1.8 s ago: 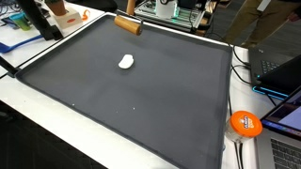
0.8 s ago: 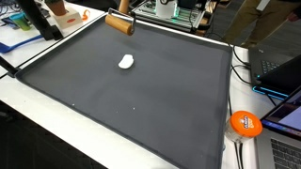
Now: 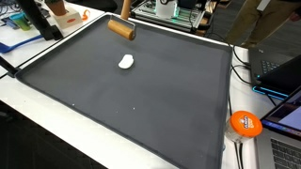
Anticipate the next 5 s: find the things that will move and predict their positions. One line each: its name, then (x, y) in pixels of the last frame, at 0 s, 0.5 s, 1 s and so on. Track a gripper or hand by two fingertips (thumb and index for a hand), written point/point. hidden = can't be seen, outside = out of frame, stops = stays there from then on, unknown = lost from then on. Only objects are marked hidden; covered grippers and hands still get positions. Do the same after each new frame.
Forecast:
wooden hand roller: (123, 24) (124, 25) (122, 23) (114, 15) (111, 16) (110, 17) (110, 19) (110, 20) (111, 20) (110, 21) (108, 23)
human hand: (287, 17)/(290, 21) (286, 17)/(289, 20) (284, 16)/(287, 19) (278, 13)/(281, 17) (274, 12)/(277, 16) stops
gripper: outside outside/(136, 0) outside outside outside outside outside outside outside outside outside

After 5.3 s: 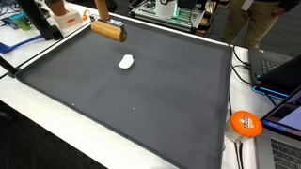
wooden hand roller: (107, 24) (105, 28) (103, 29) (101, 34) (99, 42) (99, 50) (101, 54) (104, 53) (109, 44) (108, 45) (109, 54)
gripper: outside outside outside outside/(87, 3) (72, 7)/(84, 12) (73, 18)/(84, 23) (77, 30)/(87, 35) (81, 25)/(92, 31) (85, 15)/(96, 20) (84, 17)/(96, 22) (86, 31)/(97, 36)

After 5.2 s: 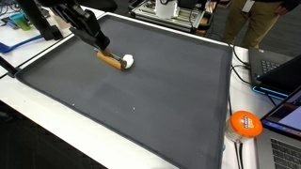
wooden hand roller: (110, 57) (114, 61) (116, 62) (116, 58) (116, 51) (117, 48) (118, 47) (120, 45) (114, 46) (110, 48) (112, 49)
gripper: (87, 34)/(98, 40) (93, 42)/(104, 47) (95, 44)/(105, 49) (96, 43)/(106, 48) (93, 31)/(104, 36) (101, 13)/(113, 17) (104, 12)/(116, 16) (98, 18)/(111, 23) (90, 18)/(104, 22) (85, 11)/(100, 16) (88, 16)/(102, 20)

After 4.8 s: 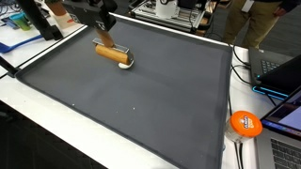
wooden hand roller: (111, 49) (113, 50) (112, 50) (121, 42) (131, 34) (127, 31) (119, 30) (114, 28) (112, 26) (111, 23) (110, 23)
human hand: (273, 13)/(275, 16) (273, 13)/(275, 16) (275, 14)/(277, 18) (276, 15)/(278, 20) (277, 17)/(279, 22) stops
gripper: (86, 14)/(101, 18) (89, 17)/(103, 21) (89, 17)/(103, 22) (91, 6)/(107, 11) outside outside outside outside outside outside outside

